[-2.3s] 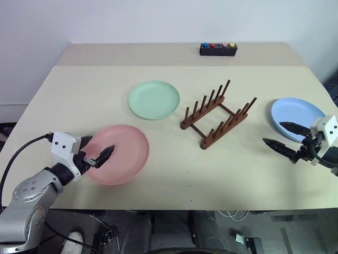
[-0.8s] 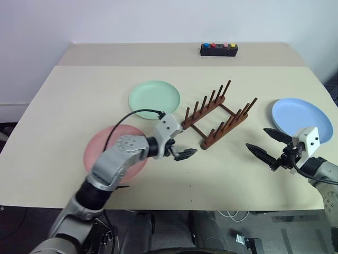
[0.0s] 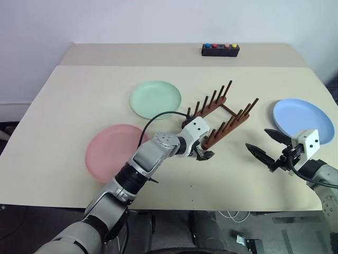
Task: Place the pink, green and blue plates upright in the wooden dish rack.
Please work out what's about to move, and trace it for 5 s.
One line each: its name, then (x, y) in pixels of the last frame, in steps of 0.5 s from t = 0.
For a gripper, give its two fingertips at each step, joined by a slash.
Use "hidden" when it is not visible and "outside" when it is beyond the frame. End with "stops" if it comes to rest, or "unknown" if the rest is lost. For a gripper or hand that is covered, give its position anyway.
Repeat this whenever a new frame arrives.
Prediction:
wooden dish rack: (216, 117) (220, 123) (225, 130) (227, 133) (224, 130) (223, 130) (223, 130) (223, 127) (223, 122) (222, 117) (222, 117)
left gripper: (203, 135)/(214, 153) (202, 139)/(210, 154) (201, 145)/(203, 156) (199, 146)/(199, 156) (194, 138)/(196, 154) (184, 135)/(187, 152) (194, 147)/(195, 153) (196, 148)/(197, 150) (194, 142)/(195, 144) (192, 137)/(193, 139) (156, 124)/(166, 135)
right gripper: (245, 143)/(264, 129) (246, 151)/(264, 136) (248, 159)/(265, 145) (249, 165)/(266, 150) (250, 165)/(266, 150) (252, 163)/(264, 152) (255, 160)/(260, 156) (254, 155)/(255, 153) (249, 148)/(250, 146) (245, 141)/(246, 139) (237, 151)/(239, 148)

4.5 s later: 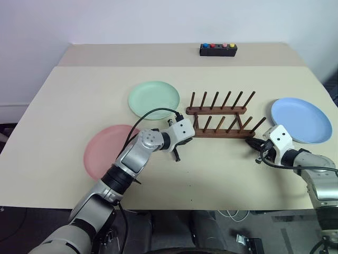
pink plate: (117, 155) (117, 155) (117, 155) (117, 155) (123, 149) (143, 85) (168, 62) (171, 64) (203, 63) (245, 62) (270, 67)
left gripper: (192, 137)/(193, 139) (156, 124)/(166, 135) (119, 132)/(134, 140) (91, 149)/(108, 149) (98, 135)/(102, 133) (109, 73)/(112, 71) (131, 48)/(135, 47) (136, 52)/(139, 51) (140, 77)/(148, 81) (146, 106)/(160, 117) (152, 126)/(169, 141)
right gripper: (245, 141)/(246, 139) (237, 151)/(239, 148) (225, 154)/(226, 149) (212, 151)/(213, 147) (212, 150)/(213, 145) (181, 122)/(185, 103) (165, 115)/(167, 92) (167, 110)/(166, 101) (202, 96)/(203, 92) (245, 82)/(248, 79) (273, 77)/(278, 75)

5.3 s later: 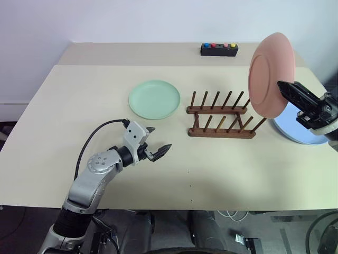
pink plate: (271, 76) (268, 79) (264, 93) (262, 99) stops
green plate: (154, 100) (154, 100) (154, 100) (154, 100) (154, 100) (154, 100) (155, 95) (164, 81) (179, 62) (188, 52) (189, 56)
left gripper: (155, 129)/(172, 144) (155, 129)/(171, 145) (154, 129)/(171, 145) (147, 122)/(166, 135) (125, 105)/(142, 107) (122, 98)/(136, 95) (129, 90)/(135, 88) (135, 73)/(138, 71) (144, 54)/(148, 52) (143, 37)/(152, 35) (111, 12)/(145, 5)
right gripper: (277, 82)/(281, 81) (275, 83)/(279, 83) (274, 84)/(282, 82) (283, 59)/(298, 52) (232, 89)/(244, 70) (188, 126)/(194, 102) (186, 127)/(192, 103) (185, 117)/(190, 98) (181, 105)/(182, 94) (179, 97)/(177, 92) (181, 97)/(180, 92)

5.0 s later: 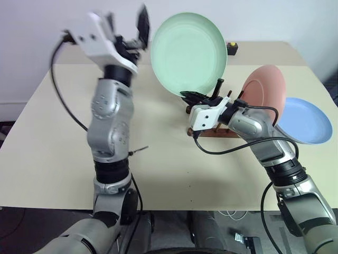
green plate: (189, 56) (228, 37) (235, 67) (234, 81) (237, 88) (234, 95) (235, 98) (236, 99) (230, 98) stops
blue plate: (302, 121) (302, 121) (302, 121) (302, 121) (302, 121) (302, 121) (302, 121) (303, 121) (297, 118) (303, 120) (335, 51)
left gripper: (111, 12)/(145, 5) (115, 64)/(143, 72) (161, 111)/(179, 126) (161, 110)/(179, 125) (161, 110)/(179, 125) (162, 110)/(180, 126) (164, 111)/(182, 127) (169, 112)/(187, 130) (175, 117)/(190, 137) (172, 117)/(187, 137) (172, 116)/(188, 137)
right gripper: (181, 97)/(180, 92) (216, 65)/(225, 60) (235, 74)/(240, 73) (234, 82)/(240, 81) (236, 81)/(243, 80) (243, 77)/(257, 72) (276, 78)/(296, 64) (293, 113)/(316, 96) (281, 135)/(300, 120) (280, 131)/(289, 126) (309, 77)/(314, 74)

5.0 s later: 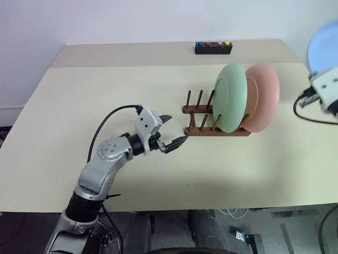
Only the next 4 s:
blue plate: (335, 51) (294, 6) (220, 36) (208, 66) (208, 77) (209, 88) (208, 98) stops
left gripper: (172, 116)/(188, 137) (163, 112)/(179, 130) (147, 108)/(164, 124) (150, 111)/(167, 127) (151, 111)/(168, 127) (151, 111)/(168, 128) (152, 112)/(169, 128) (141, 113)/(158, 128) (129, 117)/(147, 130)
right gripper: (309, 77)/(314, 74) (271, 22)/(280, 19) (220, 41)/(229, 41) (209, 63)/(216, 63) (208, 63)/(218, 62) (208, 63)/(221, 61) (209, 67)/(224, 62) (237, 83)/(258, 66) (275, 118)/(298, 100)

